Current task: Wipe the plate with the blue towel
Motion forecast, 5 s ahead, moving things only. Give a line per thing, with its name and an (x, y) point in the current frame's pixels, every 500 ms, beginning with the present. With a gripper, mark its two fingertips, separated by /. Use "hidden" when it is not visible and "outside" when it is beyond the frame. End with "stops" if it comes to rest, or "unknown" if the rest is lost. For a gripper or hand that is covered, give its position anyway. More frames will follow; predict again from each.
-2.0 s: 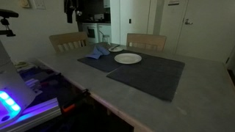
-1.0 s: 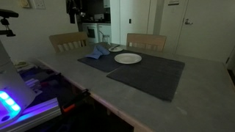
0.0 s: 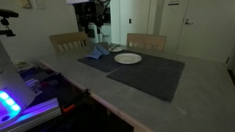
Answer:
gripper: (99, 33)/(88, 33) (100, 35)/(89, 36) (102, 38)/(91, 38) (98, 44)/(88, 43) (98, 44)/(87, 43) (100, 43)/(89, 44) (103, 48)/(93, 48) (105, 49)/(95, 49) (105, 50)/(97, 51) (103, 52)/(100, 52) (104, 53)/(103, 53)

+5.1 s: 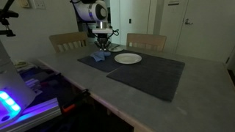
blue towel: (100, 55) (107, 52) (120, 47) (127, 46) (129, 48) (130, 50) (130, 53) (130, 56) (130, 58) (128, 57) (126, 56)
gripper: (104, 53)/(103, 53) (109, 49)/(108, 49) (121, 42)/(120, 42) (130, 42)/(129, 42) (130, 42)/(129, 43) (133, 45)/(132, 46) (133, 53)/(132, 53) (133, 56)/(132, 56) (131, 57)/(130, 57) (130, 56)/(129, 56) (129, 55)/(128, 55)

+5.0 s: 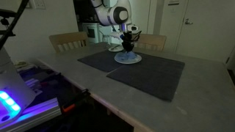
blue towel: (126, 56) (128, 58) (132, 58) (127, 57) (127, 57) (133, 58) (130, 57) (127, 57) (131, 58) (129, 57) (126, 52)
gripper: (129, 55)/(128, 55) (132, 57)/(131, 57) (135, 58)/(134, 58) (129, 56)/(129, 56) (130, 56)/(129, 56) (137, 56)/(136, 56) (129, 56)/(128, 56) (128, 55)/(128, 55) (135, 57)/(134, 57) (132, 57)/(131, 56) (128, 49)/(128, 49)

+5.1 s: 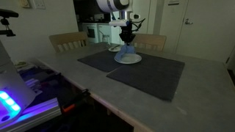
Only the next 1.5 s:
blue towel: (125, 52) (115, 42) (103, 44) (99, 51)
gripper: (128, 47)/(127, 47) (116, 37)/(115, 37) (104, 40)/(104, 40) (101, 48)/(100, 48)

